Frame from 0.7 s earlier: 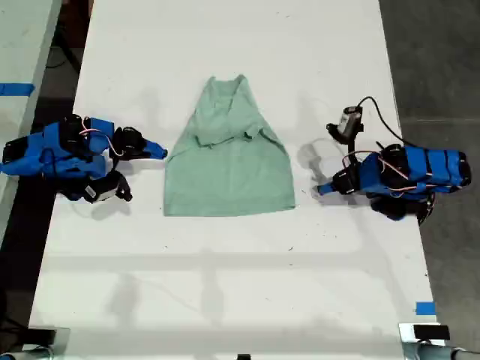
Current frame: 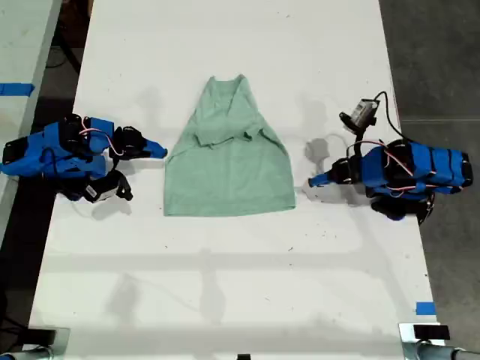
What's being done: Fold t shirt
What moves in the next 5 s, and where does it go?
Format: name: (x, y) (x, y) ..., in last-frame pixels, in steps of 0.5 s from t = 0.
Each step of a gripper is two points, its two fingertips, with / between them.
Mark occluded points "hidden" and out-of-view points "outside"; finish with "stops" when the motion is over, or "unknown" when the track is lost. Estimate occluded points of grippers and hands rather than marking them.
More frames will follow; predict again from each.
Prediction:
green t-shirt: (229, 159) (229, 159) (229, 159) (231, 160) (231, 162) (219, 164) stops
robot's left gripper: (167, 155)/(167, 155) (167, 156)/(167, 156) (167, 156)/(167, 156) (167, 156)/(167, 156) (167, 156)/(167, 156) (167, 156)/(167, 156) (167, 156)/(167, 156) (167, 156)/(167, 156) (167, 156)/(167, 156) (166, 175)/(171, 174) (163, 185)/(167, 185)
robot's right gripper: (313, 183)/(317, 184) (304, 179)/(317, 180) (291, 176)/(304, 178) (287, 176)/(289, 176) (268, 168)/(269, 168) (227, 183)/(231, 182) (248, 173)/(261, 170) (311, 190)/(312, 190) (316, 180)/(319, 179) (315, 181)/(322, 180) (316, 181)/(317, 181)

